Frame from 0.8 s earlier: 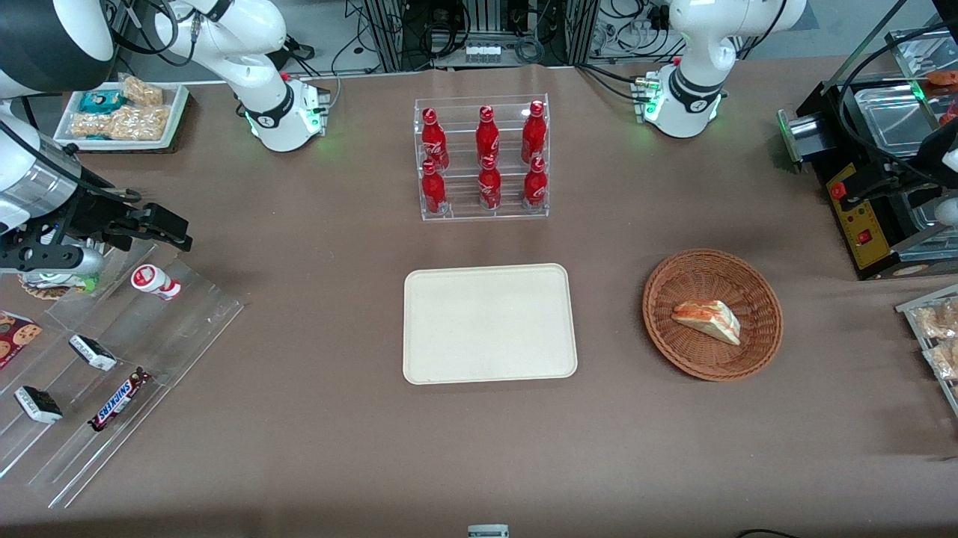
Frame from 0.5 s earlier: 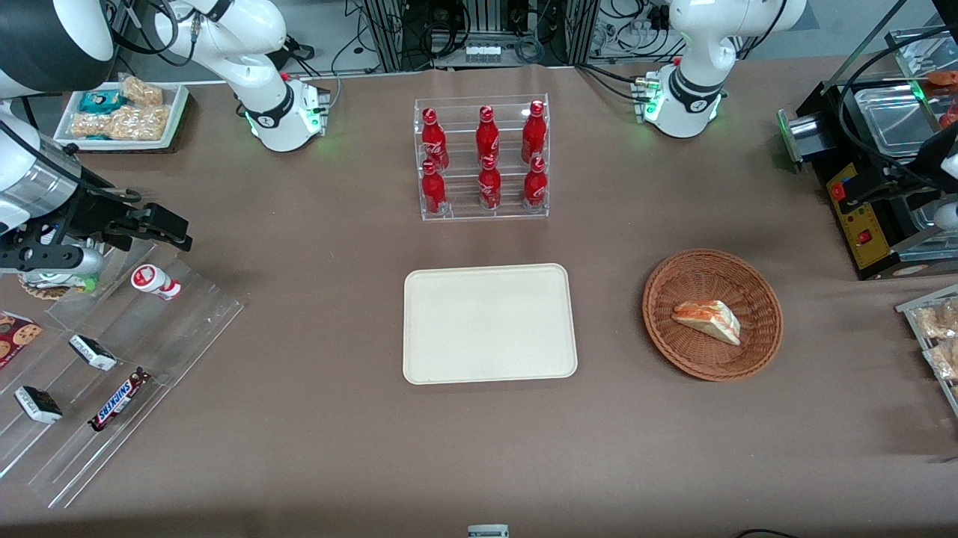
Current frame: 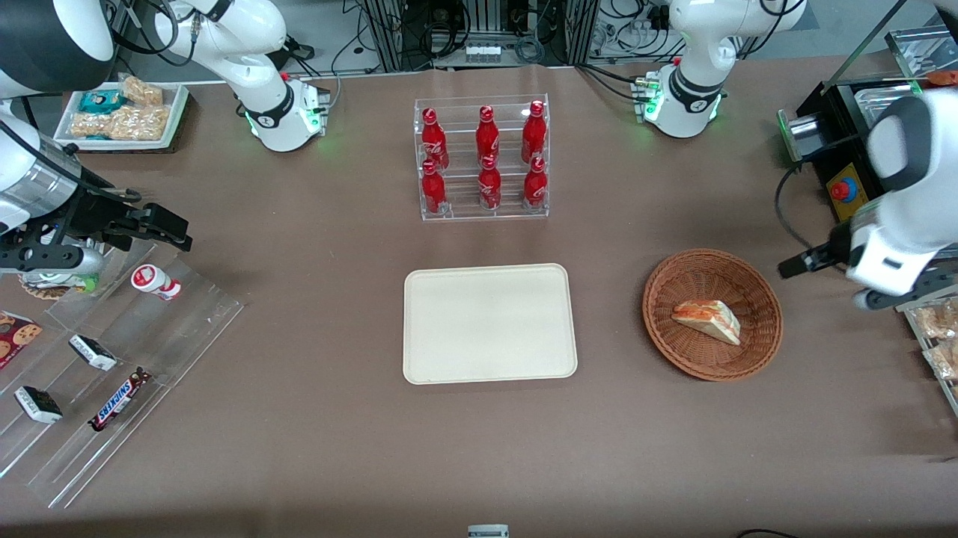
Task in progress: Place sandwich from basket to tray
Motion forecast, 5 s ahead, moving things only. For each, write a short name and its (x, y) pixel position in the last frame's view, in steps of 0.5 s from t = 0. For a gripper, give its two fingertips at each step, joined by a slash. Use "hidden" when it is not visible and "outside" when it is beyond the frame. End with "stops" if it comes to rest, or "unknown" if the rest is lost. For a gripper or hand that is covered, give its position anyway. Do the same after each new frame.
wrapped triangular sandwich: (709, 320) (709, 320) (709, 320) (709, 320) (694, 319) (613, 315) (531, 311) (501, 321) (493, 323) stops
gripper: (783, 272)/(829, 255) (741, 333)/(753, 294) (721, 341)/(727, 301) (705, 341)/(711, 306) (712, 320)/(716, 308) (631, 294)/(640, 284) (523, 287)/(530, 286) (501, 306)/(508, 306) (482, 309)/(512, 307) (565, 307)/(614, 288) (747, 247)/(803, 228)

